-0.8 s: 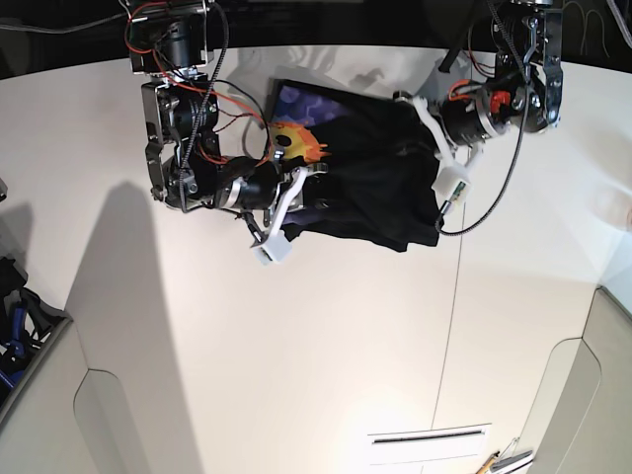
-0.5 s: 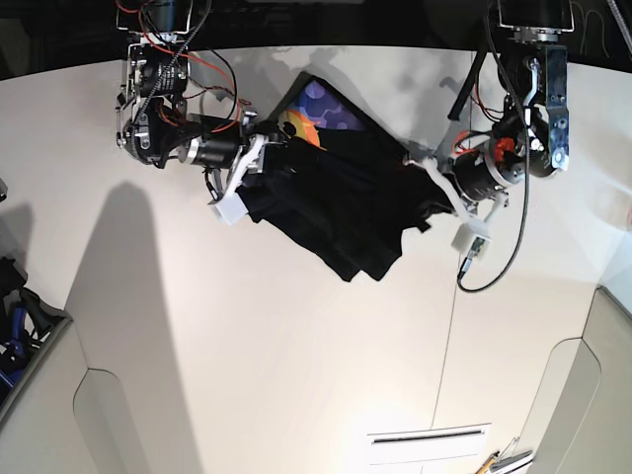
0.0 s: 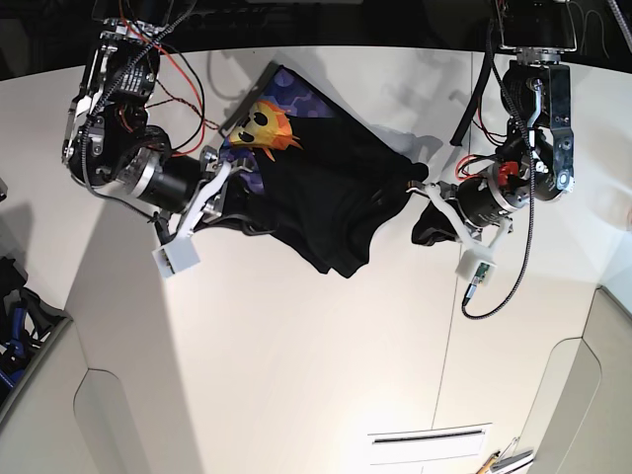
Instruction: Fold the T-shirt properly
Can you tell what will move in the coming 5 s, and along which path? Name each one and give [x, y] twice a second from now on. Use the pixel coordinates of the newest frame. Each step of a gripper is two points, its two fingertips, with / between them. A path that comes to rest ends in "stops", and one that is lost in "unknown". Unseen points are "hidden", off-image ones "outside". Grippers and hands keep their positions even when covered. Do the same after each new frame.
black T-shirt with sun print: [316, 170] [316, 170] [317, 174] [318, 178] [333, 176] [345, 175] [339, 179] [334, 182] [316, 188] [306, 192] [288, 195]
robot's left gripper: [408, 240]/[408, 239] [398, 202]/[398, 202] [285, 118]/[284, 117] [318, 102]/[318, 101] [349, 97]/[348, 96] [387, 181]/[386, 180] [388, 228]/[387, 228] [402, 216]/[401, 215] [409, 220]/[408, 220] [458, 271]/[457, 271] [482, 238]/[481, 238]
robot's right gripper: [273, 224]/[273, 224] [312, 212]/[312, 212] [313, 223]/[313, 223] [302, 242]/[302, 242] [288, 295]/[288, 295] [301, 178]/[301, 178] [330, 178]/[330, 178] [313, 153]/[313, 153] [260, 178]/[260, 178] [260, 213]/[260, 213] [313, 203]/[313, 203]

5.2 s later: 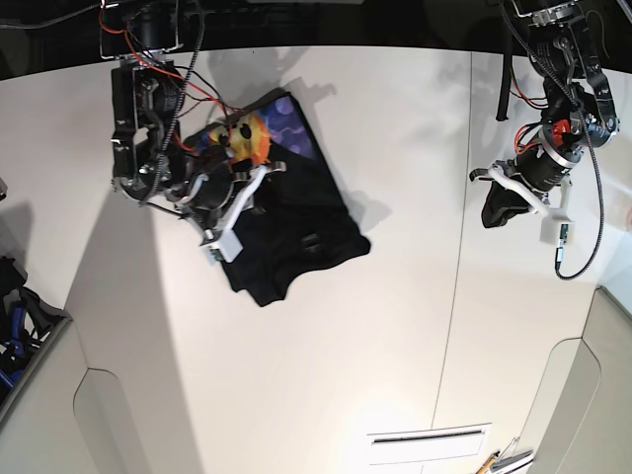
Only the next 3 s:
black T-shirt with sun print: [276, 198] [155, 176] [99, 159] stops
robot's left gripper: [480, 227]/[479, 227] [479, 226]/[478, 226] [478, 231]/[477, 231] [547, 216]/[546, 215] [525, 21]/[524, 21] outside [413, 8]/[412, 7]
robot's right gripper: [269, 208]/[269, 208] [149, 173]/[149, 173] [100, 180]/[100, 180] [91, 216]/[91, 216] outside outside outside

